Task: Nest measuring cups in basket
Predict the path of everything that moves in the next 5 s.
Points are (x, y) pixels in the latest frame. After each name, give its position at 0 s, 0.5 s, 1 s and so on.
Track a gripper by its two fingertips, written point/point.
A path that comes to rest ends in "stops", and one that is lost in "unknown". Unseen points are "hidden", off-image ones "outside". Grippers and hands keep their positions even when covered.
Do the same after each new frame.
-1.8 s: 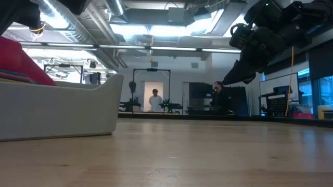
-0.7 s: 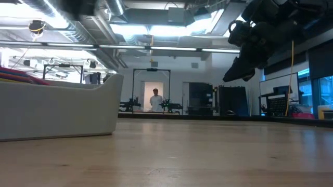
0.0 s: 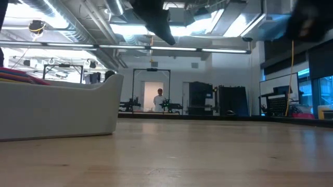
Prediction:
green measuring cup: hidden hidden hidden hidden hidden hidden hidden hidden (329, 132) (316, 132) (307, 132)
robot's left gripper: (174, 43)/(172, 39) (175, 43)/(171, 39) (174, 43)/(172, 39) (179, 39)/(178, 34) (195, 48)/(195, 43) (227, 79)/(229, 76) (237, 92)/(241, 91) (240, 89)/(244, 88) (240, 89)/(244, 88) (240, 89)/(244, 88) (246, 84)/(250, 82)
robot's right gripper: outside/(319, 19) outside outside outside outside outside outside outside outside outside outside

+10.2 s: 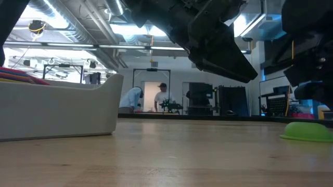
green measuring cup: (309, 132) (308, 132) (303, 130) (279, 116) (227, 82) (194, 36) (187, 11) stops
robot's left gripper: (250, 80)/(255, 77) (250, 80)/(255, 77) (250, 80)/(255, 77) (237, 61)/(240, 57) (192, 32)/(192, 24) outside outside outside outside outside outside
robot's right gripper: outside outside outside outside/(326, 129) (268, 113)/(260, 109) (212, 66)/(212, 61) (199, 42)/(200, 37) (195, 38)/(197, 34) (193, 35)/(196, 32) stops

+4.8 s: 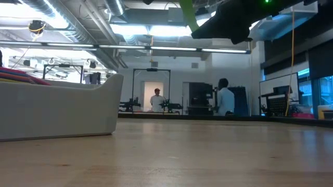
red measuring cup: (14, 74) (14, 74) (14, 74) (14, 74) (14, 74) (14, 74) (14, 74) (14, 74) (16, 71) (20, 73) (24, 74)
green measuring cup: (187, 9) (187, 9) (186, 10) (177, 9) (132, 7) (73, 17) (37, 31) (17, 55) (16, 54) (14, 58) (12, 63)
robot's left gripper: outside outside outside outside outside outside (1, 12)/outside outside outside outside outside
robot's right gripper: (193, 35)/(196, 32) (193, 35)/(196, 32) (191, 38)/(196, 33) (207, 31)/(209, 22) (254, 33)/(244, 35) (253, 36)/(243, 40) (251, 33)/(241, 38) stops

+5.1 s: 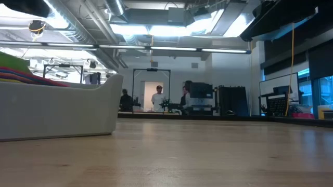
green measuring cup: (11, 63) (12, 66) (12, 68) (12, 70) (12, 70) (12, 70) (13, 70) (16, 70) stops
robot's left gripper: outside (23, 32)/(20, 23) (3, 62)/(6, 61) outside/(3, 63) outside/(4, 63) outside (22, 88)/(22, 88) (52, 93)/(52, 93) (74, 77)/(75, 77) (187, 19)/(187, 19) outside
robot's right gripper: (251, 33)/(241, 38) (256, 33)/(244, 39) (257, 33)/(244, 39) (257, 33)/(244, 39) (257, 33)/(244, 39) (256, 33)/(244, 38) (256, 33)/(244, 38) (256, 33)/(244, 38) (255, 32)/(242, 38) outside outside

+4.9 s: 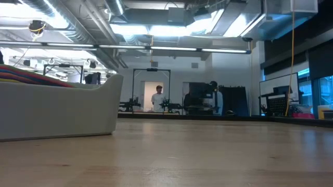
robot's left gripper: outside outside outside (81, 13)/(80, 13) (81, 16)/(81, 16) (85, 27)/(85, 27) (85, 30)/(85, 30) (85, 35)/(85, 35) (83, 50)/(82, 49) stops
robot's right gripper: outside outside outside outside outside outside (292, 12)/(290, 14) (292, 26)/(290, 27) stops

